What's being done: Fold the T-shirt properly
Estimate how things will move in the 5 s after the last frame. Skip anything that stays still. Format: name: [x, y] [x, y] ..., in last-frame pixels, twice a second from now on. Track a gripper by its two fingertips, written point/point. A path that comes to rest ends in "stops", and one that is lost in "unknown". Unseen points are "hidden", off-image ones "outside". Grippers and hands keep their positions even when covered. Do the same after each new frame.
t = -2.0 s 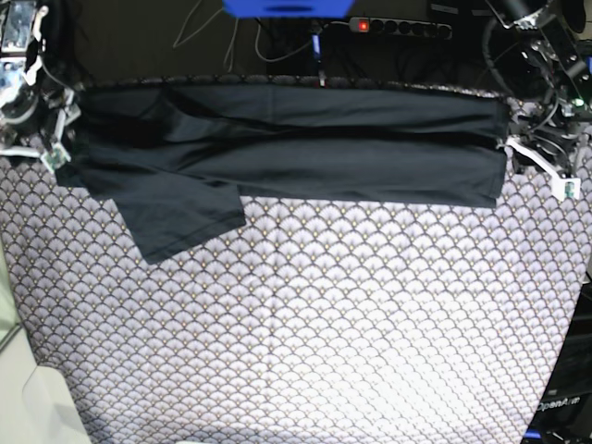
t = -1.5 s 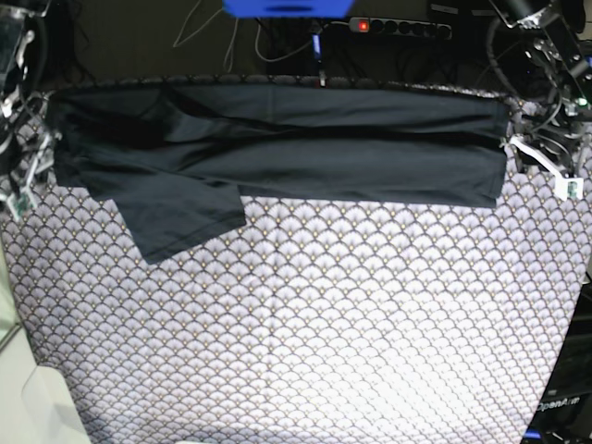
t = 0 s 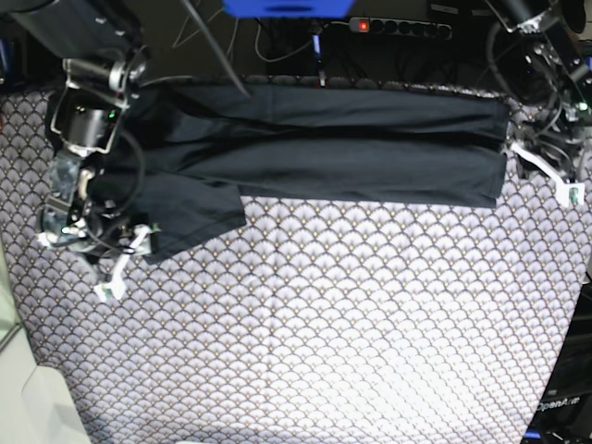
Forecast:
robot's left gripper: [536, 176]/[517, 177] [534, 184]/[516, 185] [534, 185]/[516, 186] [534, 185]/[516, 187] [535, 188]/[517, 189] [527, 181]/[508, 181] [533, 181]/[514, 180] [532, 178]/[512, 178] stops
robot's right gripper: [155, 247]/[127, 253] [161, 245]/[140, 249] [147, 248]/[144, 248] [126, 246]/[123, 247] [127, 182]/[123, 184] [111, 162]/[107, 164] [91, 223]/[83, 227] [109, 228]/[86, 235] [123, 234]/[101, 240] [127, 234]/[113, 238] [131, 229]/[129, 230]

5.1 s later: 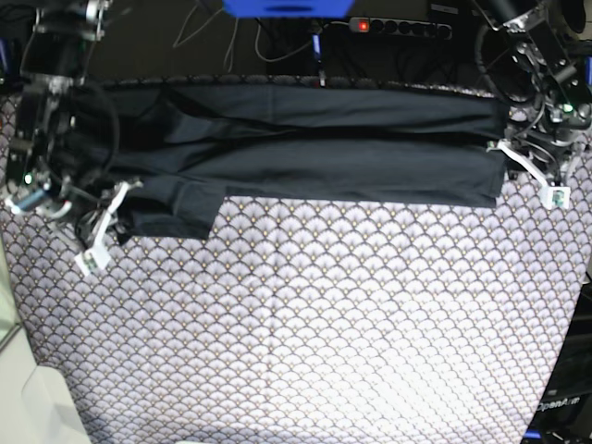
robot's left gripper: [528, 178]/[509, 177] [529, 177]/[509, 177] [530, 178]/[510, 177] [534, 169]/[514, 167] [542, 169]/[523, 167] [542, 169]/[523, 167] [542, 169]/[523, 167] [541, 170]/[521, 169] [554, 182]/[512, 180] [518, 166]/[472, 163] [507, 152]/[464, 151]
robot's right gripper: [131, 225]/[129, 226] [128, 175]/[126, 177] [119, 128]/[117, 129] [103, 122]/[101, 123] [94, 124]/[92, 125] [96, 123]/[92, 124] [98, 131]/[90, 135] [90, 136]/[76, 142] [91, 142]/[67, 150] [91, 144]/[66, 152] [97, 142]/[73, 150]

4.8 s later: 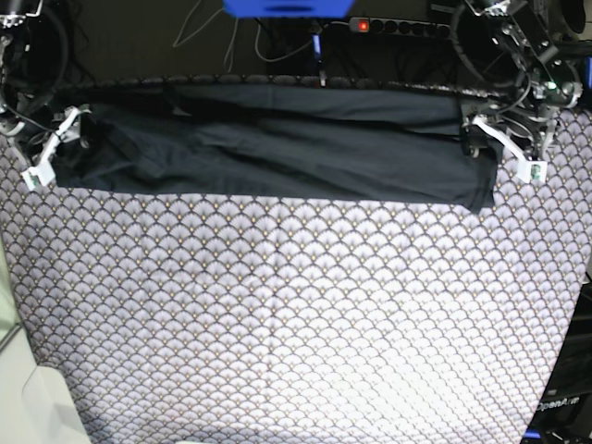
dark grey T-shirt: [278, 142] [278, 142] [278, 142] [278, 142] [278, 142] [278, 142] [277, 142] [268, 143] [245, 143] [223, 143] [208, 142]
robot's left gripper: [508, 154]/[465, 152] [519, 151]/[477, 152] [512, 157]/[470, 161] [511, 164]/[471, 169] [507, 166]/[468, 172] [503, 167]/[466, 176] [489, 161]/[477, 164] [469, 164]/[465, 164] [377, 187]/[372, 186] [272, 183]/[267, 182] [225, 146]/[219, 146]

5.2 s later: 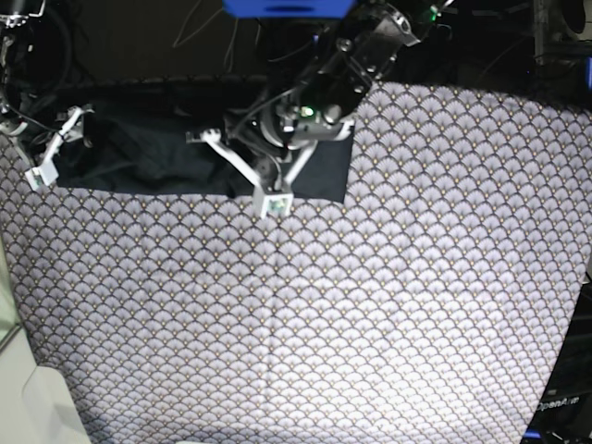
robot's left gripper: [232, 149]/[227, 149] [237, 172]/[232, 172] [238, 178]/[233, 178] [224, 192]/[219, 192] [208, 195]/[202, 195] [204, 179]/[198, 178] [193, 173]/[161, 162] [290, 186]/[261, 182] [297, 174]/[294, 173] [289, 169]/[287, 168] [277, 200]/[274, 199]
robot's right gripper: [100, 141]/[76, 149] [100, 139]/[76, 148] [100, 139]/[76, 148] [100, 141]/[76, 150] [100, 141]/[76, 150] [100, 142]/[76, 151] [100, 142]/[76, 151] [98, 143]/[73, 152] [73, 159]/[47, 170] [45, 156]/[16, 154] [60, 162]/[31, 155]

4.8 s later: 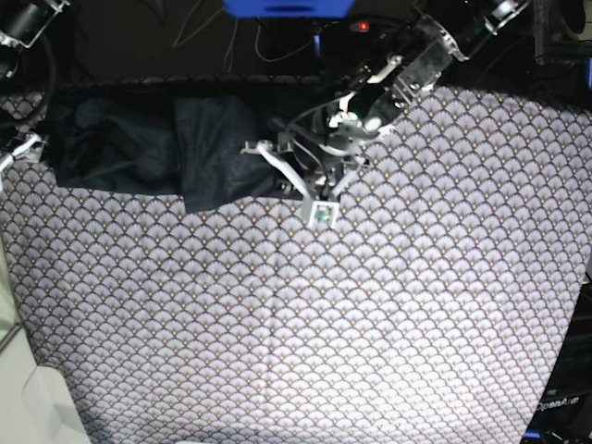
dark grey T-shirt: [202, 142] [202, 142] [202, 142] [202, 142] [202, 142] [204, 143] [213, 144] [224, 146] [236, 149] [239, 150] [245, 152]
robot's left gripper: [275, 188]/[272, 188] [292, 192]/[289, 192] [290, 193]/[287, 193] [291, 196]/[288, 195] [293, 195]/[290, 195] [293, 195]/[290, 194] [299, 211]/[296, 211] [376, 197]/[373, 198] [405, 187]/[402, 188] [402, 175]/[400, 176] [402, 182]/[400, 182]
robot's right gripper: [57, 161]/[27, 156] [59, 165]/[28, 158] [65, 154]/[35, 146] [85, 159]/[54, 153] [90, 147]/[58, 144] [100, 147]/[92, 147] [105, 158]/[100, 160] [122, 160]/[116, 162] [170, 176]/[165, 178] [142, 180]/[137, 183] [180, 185]/[176, 189]

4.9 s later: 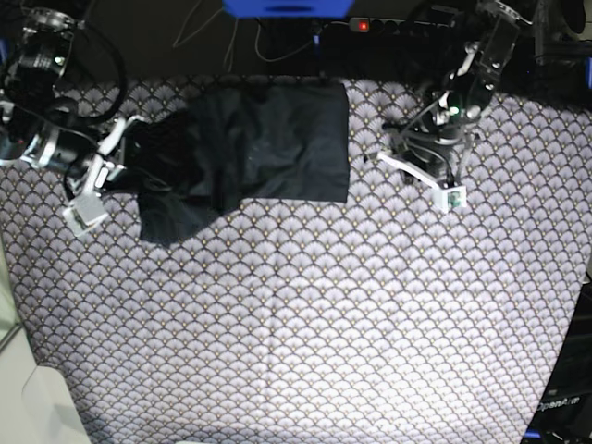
dark grey T-shirt: [244, 153] [249, 149] [254, 146] [262, 144] [277, 145] [284, 144] [285, 144] [283, 141] [277, 140] stops
robot's left gripper: [402, 182]/[399, 182] [401, 181]/[398, 181] [400, 174]/[397, 174] [406, 174]/[403, 175] [406, 174]/[403, 175] [408, 175]/[406, 175] [408, 173]/[406, 173] [408, 166]/[406, 166] [404, 147]/[401, 147] [363, 128]/[360, 128] [349, 139]/[346, 139]
robot's right gripper: [170, 184]/[166, 188] [225, 168]/[221, 173] [199, 163]/[195, 168] [211, 156]/[206, 160] [256, 165]/[252, 169] [278, 151]/[274, 157] [319, 153]/[305, 174] [324, 157]/[311, 181] [244, 170]/[243, 172] [209, 154]/[207, 155] [207, 143]/[206, 144]

